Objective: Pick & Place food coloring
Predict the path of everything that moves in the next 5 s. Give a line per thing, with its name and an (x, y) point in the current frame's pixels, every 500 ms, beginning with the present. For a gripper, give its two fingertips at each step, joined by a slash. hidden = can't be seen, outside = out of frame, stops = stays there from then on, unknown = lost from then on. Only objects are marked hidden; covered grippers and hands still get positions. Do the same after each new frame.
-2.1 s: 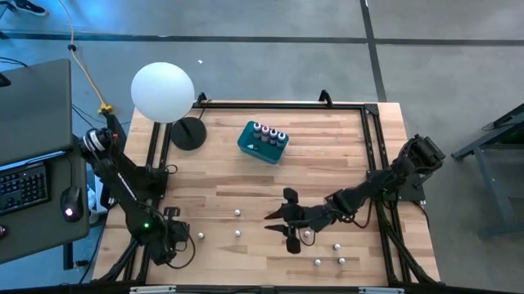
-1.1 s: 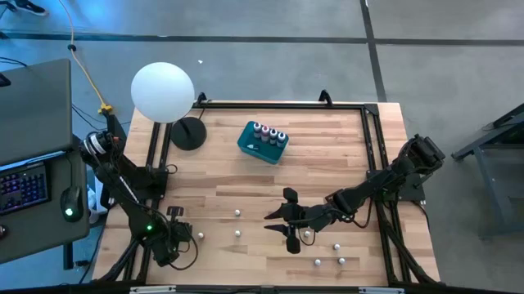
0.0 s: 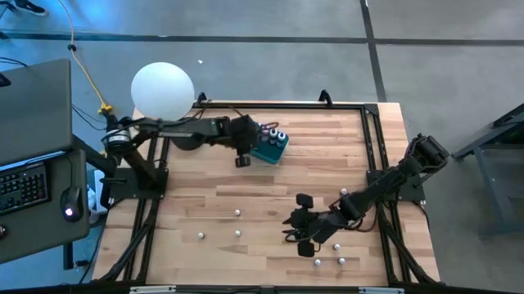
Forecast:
robot's left gripper: (252, 146)/(253, 148) (256, 144)/(256, 147) (248, 140)/(249, 147) (225, 164)/(224, 172) (215, 188)/(214, 196) (216, 187)/(215, 194) (221, 186)/(221, 193) stops
robot's right gripper: (283, 232)/(283, 224) (282, 230)/(282, 223) (280, 223)/(281, 216) (284, 209)/(287, 203) (285, 198)/(286, 191) (333, 192)/(335, 186) (340, 195)/(342, 185) (344, 195)/(346, 187) (339, 197)/(341, 190) (307, 190)/(308, 187) (258, 157)/(259, 153)

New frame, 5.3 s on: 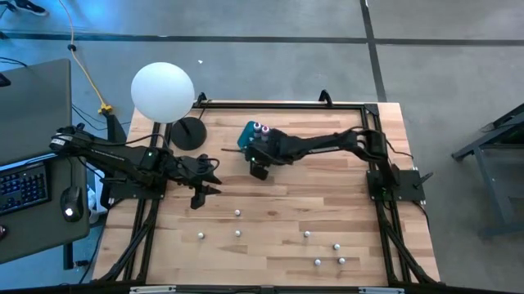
white-capped food coloring bottle: (237, 213) (237, 213) (237, 213) hidden hidden hidden hidden hidden (269, 150) stops
robot's left gripper: (222, 184)/(221, 191) (220, 186)/(220, 193) (215, 197)/(214, 204) (214, 199)/(214, 206) (214, 198)/(213, 206) (214, 198)/(214, 205) (214, 197)/(214, 204) (202, 222)/(198, 230) (200, 234)/(197, 241) (204, 234)/(201, 242) (203, 238)/(202, 240)
robot's right gripper: (262, 154)/(263, 150) (260, 160)/(263, 153) (236, 200)/(237, 192) (234, 216)/(235, 207) (232, 198)/(232, 194) (262, 147)/(264, 145) (260, 149)/(264, 143) (238, 181)/(240, 174) (244, 197)/(246, 190) stops

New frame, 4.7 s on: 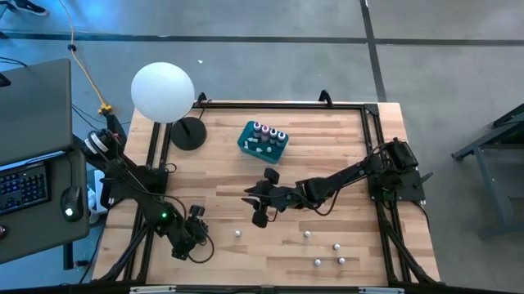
robot's left gripper: (203, 235)/(201, 242) (208, 238)/(207, 240) (246, 203)/(245, 206) (251, 142)/(251, 146) (250, 135)/(251, 139) (243, 140)/(245, 146) (224, 149)/(224, 158) (212, 163)/(211, 173) (212, 161)/(212, 171) stops
robot's right gripper: (242, 199)/(244, 192) (243, 201)/(245, 194) (274, 202)/(276, 195) (289, 204)/(292, 197) (289, 205)/(292, 198) (272, 212)/(274, 204) (239, 225)/(238, 216) (234, 236)/(233, 227) (228, 213)/(228, 210) (257, 144)/(259, 141) (249, 151)/(254, 142)

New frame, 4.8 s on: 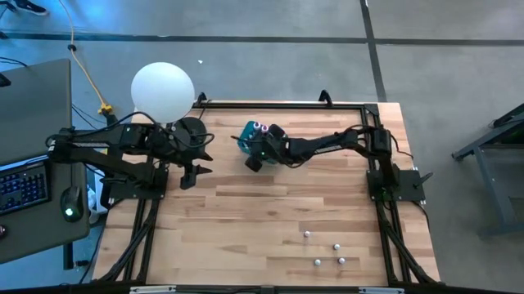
white-capped food coloring bottle: (307, 234) hidden hidden hidden hidden (301, 224) (284, 191) (271, 154) hidden (271, 151) (271, 151)
robot's left gripper: (213, 160)/(213, 170) (214, 161)/(214, 170) (225, 173)/(224, 182) stops
robot's right gripper: (251, 147)/(255, 140) (259, 176)/(261, 166) (289, 238)/(289, 228) (297, 239)/(296, 232) (300, 235)/(300, 228) (298, 231)/(298, 226) (276, 201)/(276, 199) (267, 146)/(269, 144) (265, 147)/(270, 142) (259, 194)/(261, 186) (308, 242)/(312, 235)

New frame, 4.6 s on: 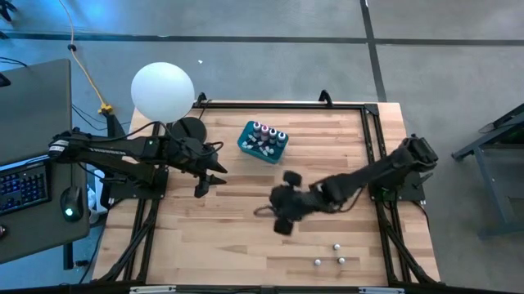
white-capped food coloring bottle: (337, 247) hidden hidden hidden hidden hidden hidden hidden hidden hidden (269, 156)
robot's right gripper: (266, 205)/(268, 198) (319, 242)/(324, 237) (331, 245)/(338, 241) (334, 246)/(341, 243) (336, 247)/(343, 243) (336, 247)/(339, 245) (281, 198)/(284, 196) (268, 150)/(271, 148) (273, 151)/(276, 148) (265, 154)/(270, 147) (266, 207)/(268, 199)

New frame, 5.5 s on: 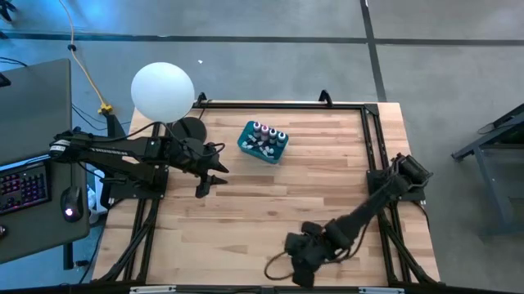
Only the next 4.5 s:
robot's right gripper: (293, 266)/(296, 253) (316, 266)/(316, 256) (320, 264)/(320, 256) (311, 258)/(311, 254) (281, 210)/(283, 207) (267, 156)/(269, 152) (276, 146)/(278, 142) (278, 152)/(279, 148) (278, 152)/(280, 147) (275, 160)/(277, 154)

